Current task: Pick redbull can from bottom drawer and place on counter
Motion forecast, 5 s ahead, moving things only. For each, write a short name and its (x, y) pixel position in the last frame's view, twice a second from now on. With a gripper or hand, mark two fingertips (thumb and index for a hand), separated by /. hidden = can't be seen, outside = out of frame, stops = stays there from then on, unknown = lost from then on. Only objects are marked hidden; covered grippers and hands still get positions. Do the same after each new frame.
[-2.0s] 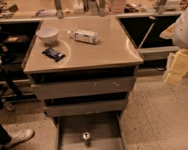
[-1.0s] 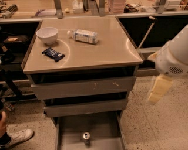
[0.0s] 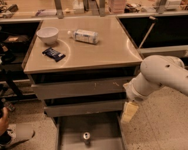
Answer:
robot gripper: (123, 122)/(123, 86) (120, 132)/(121, 97) (113, 140)/(116, 109) (111, 141)/(114, 112) (109, 143)/(113, 115) (103, 142)/(108, 117) (99, 146)/(103, 123) (95, 145)/(99, 123) (87, 144)/(93, 121) (86, 145)/(93, 123) (86, 145)/(91, 123)
human hand: (5, 108)/(0, 112) (9, 106)/(1, 111) outside outside (1, 108)/(0, 114) outside outside outside outside outside outside

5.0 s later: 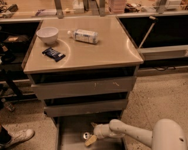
silver Red Bull can: (87, 138) (87, 138) (87, 138) (87, 138) (87, 138) (87, 138) (88, 137) (90, 134) (91, 131) (91, 127) (92, 122)
robot gripper: (86, 145)/(91, 123) (84, 147)/(91, 126) (84, 148)/(90, 127) (83, 144)/(88, 130) (83, 141)/(87, 132) (83, 140)/(86, 131) (84, 139)/(88, 130) (85, 136)/(89, 128) (86, 133)/(90, 125) (86, 129)/(90, 121) (87, 124)/(91, 115)

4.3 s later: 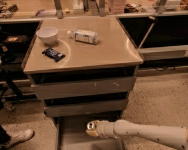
silver Red Bull can: (91, 129) (92, 124) (93, 118) (94, 114) (96, 108) (98, 101) (99, 97) (101, 84) (102, 69) (104, 56) (105, 47)
robot gripper: (86, 131)/(90, 123) (86, 126)/(91, 117) (87, 120)/(92, 111) (87, 116)/(92, 107) (89, 110)/(94, 101) (91, 103)/(96, 93) (91, 99)/(97, 88) (92, 87)/(99, 75) (93, 73)/(101, 60) (95, 60)/(103, 45) (96, 50)/(105, 35)

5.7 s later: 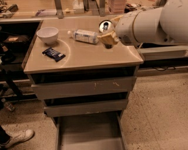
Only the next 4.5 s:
silver Red Bull can: (107, 34) (106, 34) (105, 32) (100, 33) (97, 37) (96, 41) (95, 44) (95, 44) stops
robot gripper: (98, 37)/(108, 21) (97, 35)/(108, 21) (97, 33)/(107, 20) (93, 34)/(102, 22) (90, 37)/(99, 26) (89, 40)/(97, 30) (90, 43)/(97, 33) (90, 44)/(97, 32) (90, 46)/(97, 32) (90, 47)/(97, 32)

